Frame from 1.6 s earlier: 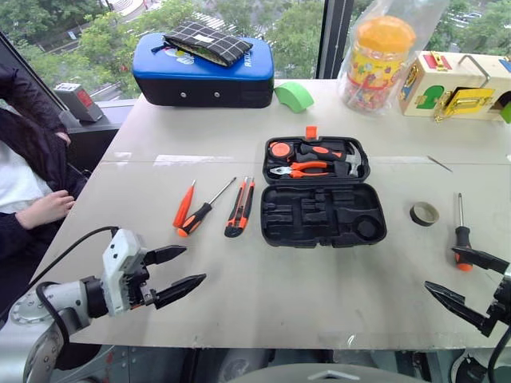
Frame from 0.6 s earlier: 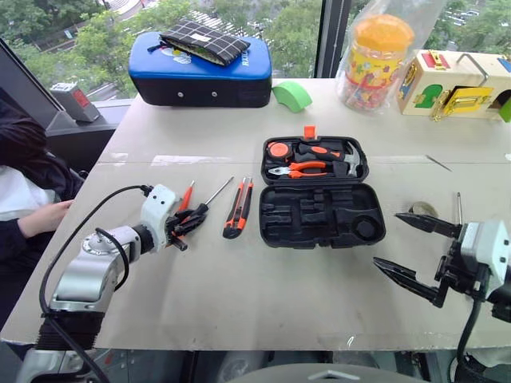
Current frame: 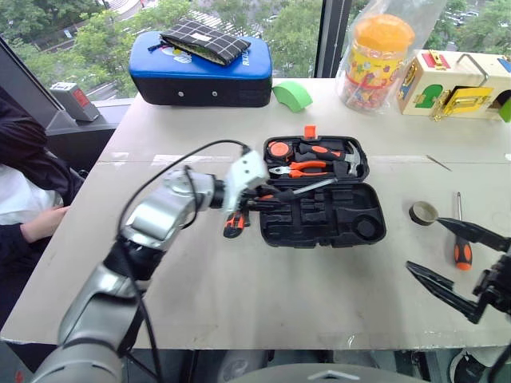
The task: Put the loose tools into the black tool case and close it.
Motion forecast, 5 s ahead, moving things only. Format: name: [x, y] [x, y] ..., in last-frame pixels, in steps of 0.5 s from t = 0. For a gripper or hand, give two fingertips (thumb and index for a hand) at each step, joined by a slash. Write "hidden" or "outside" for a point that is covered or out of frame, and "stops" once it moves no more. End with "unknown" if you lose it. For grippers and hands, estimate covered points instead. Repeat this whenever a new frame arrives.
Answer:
black and orange screwdriver: [291, 192] [298, 188] [303, 186] [299, 188] [299, 188] [297, 188] [291, 187] [296, 187] [291, 187] stops
black and orange screwdriver: [462, 238] [464, 238] [464, 238] [461, 237] [461, 237] [462, 226] [434, 189] [343, 196] [334, 197] [335, 196] [329, 197]
black tool case: [320, 193] [319, 189] [318, 186] [316, 188] [316, 188] [314, 188] [309, 188] [315, 187] [309, 187] stops
left gripper: [279, 191]/[285, 203] [290, 185]/[293, 195] [300, 181]/[301, 189] [306, 185]/[304, 190] [314, 194]/[313, 205] [314, 216]/[313, 255] [280, 213]/[284, 249] [236, 223]/[246, 260] [238, 218]/[252, 256] [240, 215]/[254, 251] [238, 216]/[253, 251]
right gripper: [436, 219]/[406, 263] [450, 220]/[420, 265] [462, 222]/[430, 266] [465, 227]/[428, 263] [477, 239]/[437, 257] [473, 241]/[454, 246] [456, 200]/[441, 211] [359, 192]/[357, 206] [349, 187]/[347, 204] [336, 175]/[335, 179] [326, 182]/[325, 187]
hand on the left: [61, 207]/[69, 208] [63, 204]/[71, 206] [65, 203]/[73, 204] [63, 207]/[71, 208] [62, 207]/[70, 209] [63, 209]/[71, 210] [53, 216]/[61, 217] [58, 209]/[66, 210] [53, 213]/[61, 215] [55, 209]/[63, 212] [57, 201]/[64, 205]

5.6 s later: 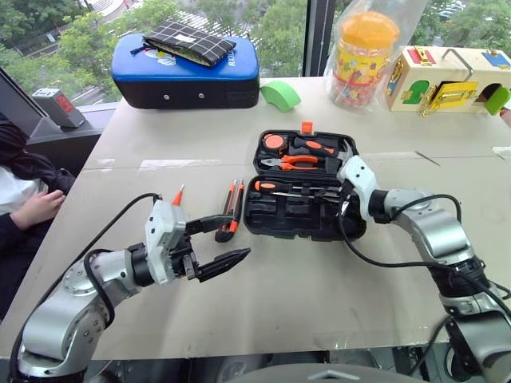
orange voltage tester pen: [173, 208] [177, 207] [178, 206] [196, 202] [271, 204] [285, 200] stops
left gripper: [235, 217]/[251, 250] [185, 200]/[212, 211] [170, 203]/[192, 206] [191, 206]/[200, 209] [263, 201]/[267, 209] [279, 193]/[281, 207] [283, 190]/[282, 210] [284, 191]/[283, 202] [286, 192]/[286, 196] [288, 192]/[287, 195] [269, 188]/[273, 192]
right gripper: [315, 191]/[314, 196] [326, 194]/[321, 210] [337, 194]/[325, 231] [345, 202]/[330, 246] [394, 212]/[374, 256] [417, 214]/[391, 259] [420, 215]/[393, 259] [417, 214]/[390, 258] [412, 215]/[387, 257] [408, 216]/[384, 258] [404, 216]/[380, 259]
hand on the left: [60, 191]/[65, 196] [67, 184]/[72, 188] [71, 185]/[75, 189] [75, 180]/[80, 185] [69, 184]/[75, 188] [70, 182]/[77, 187] [69, 182]/[76, 186] [66, 184]/[73, 188] [68, 183]/[76, 186] stops

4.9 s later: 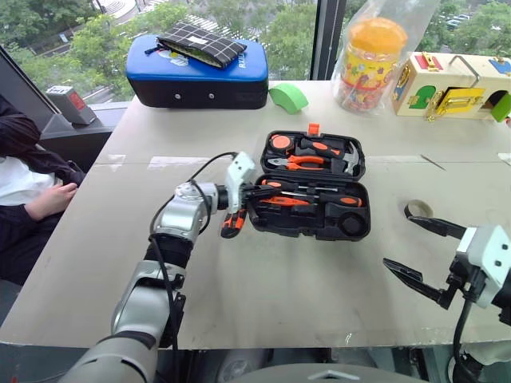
orange and black utility knife: [238, 208] [239, 208] [243, 205] [258, 192] [294, 201] [297, 218] [298, 220] [300, 220] [298, 221] stops
black tape roll: [418, 211] [423, 214] [426, 215] [426, 215] [422, 214] [420, 213] [423, 214] [423, 214] [422, 214] [417, 212] [399, 205]
left gripper: [282, 188]/[281, 192] [230, 192]/[249, 198] [232, 214]/[253, 217] [247, 194]/[260, 206] [279, 197]/[286, 218] [283, 210]/[286, 228] [289, 213]/[289, 222] [299, 210]/[297, 216] [307, 203]/[306, 212] [310, 202]/[306, 222] [293, 209]/[296, 232]
right gripper: [406, 217]/[382, 260] [396, 214]/[374, 255] [396, 214]/[376, 257] [407, 215]/[385, 258] [420, 218]/[397, 263] [424, 225]/[400, 271] [423, 221]/[398, 266] [424, 216]/[398, 257] [429, 208]/[402, 239] [419, 209]/[403, 223] [395, 207]/[386, 215]

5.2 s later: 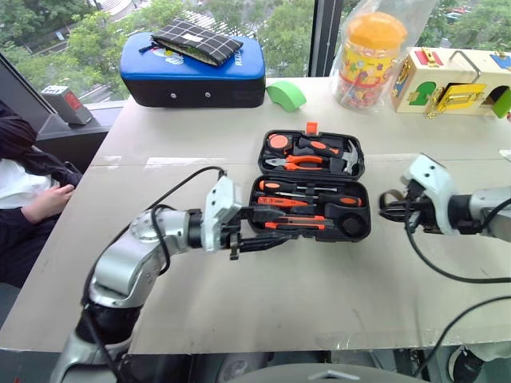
black and orange screwdriver: [295, 187] [295, 187] [295, 187] [291, 186] [285, 185] [286, 186] [288, 193] [289, 195] [289, 196] hidden hidden
black and orange screwdriver: [327, 199] [327, 199] [327, 199] [324, 197] [318, 195] [319, 197] [322, 203] [323, 206] [321, 211] hidden hidden
orange voltage tester pen: [287, 201] [287, 201] [287, 201] [282, 201] [276, 200] [277, 202] [280, 210] [281, 212] [279, 211] hidden hidden
orange and black utility knife: [295, 221] [297, 221] [297, 221] [293, 220] [287, 219] [288, 221] [293, 229] [293, 232] [287, 232] hidden hidden
black tape roll: [392, 203] [356, 221] [355, 223] [350, 223] [344, 221] [346, 223] [352, 228] [353, 232] [346, 241] hidden hidden
black tool case: [312, 187] [312, 187] [312, 187] [308, 185] [303, 184] [303, 185] [307, 190] [309, 188] [310, 192] [301, 223] [307, 206]
left gripper: [286, 212]/[292, 236] [275, 220]/[281, 246] [263, 183]/[275, 195] [261, 155]/[271, 160] [266, 147]/[267, 154] [260, 148]/[262, 157] [258, 155]/[260, 160] [255, 155]/[256, 159] [251, 160]/[252, 164] [192, 209]/[195, 231] [238, 225]/[239, 232]
right gripper: [386, 206]/[379, 212] [349, 223]/[345, 231] [350, 185]/[341, 200] [354, 158]/[346, 171] [357, 152]/[357, 156] [351, 152]/[351, 156] [349, 153]/[349, 157] [362, 156]/[361, 160] [378, 178]/[375, 183] [390, 274]/[379, 299] [363, 236]/[360, 244]
hand on the left: [62, 184]/[73, 187] [65, 182]/[76, 184] [66, 181]/[77, 183] [59, 185]/[71, 187] [48, 191]/[60, 193] [48, 191]/[60, 192] [48, 190]/[61, 192] [49, 190]/[62, 192] [51, 190]/[65, 192] outside [56, 190]/[69, 191]

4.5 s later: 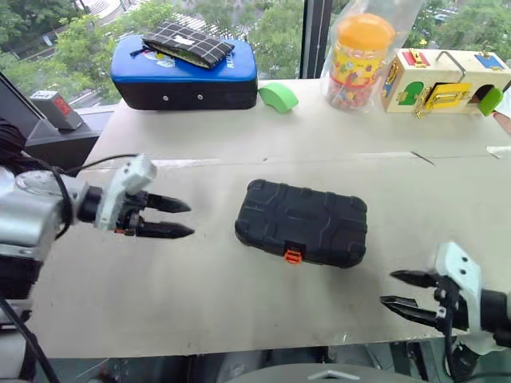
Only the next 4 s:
black tool case: [301, 223] [307, 206] [308, 201] stops
left gripper: [192, 209]/[195, 231] [238, 225]/[239, 232] [273, 211]/[275, 216] [283, 207]/[285, 211] [283, 207]/[285, 211] [282, 207]/[285, 211] [282, 205]/[284, 210] [284, 204]/[286, 208] [294, 207]/[295, 212]
right gripper: [390, 274]/[379, 299] [363, 236]/[360, 244] [357, 232]/[356, 236] [316, 239]/[315, 243] [310, 237]/[308, 241] [316, 233]/[314, 237] [321, 225]/[319, 229] [326, 198]/[321, 203] [337, 175]/[329, 180]

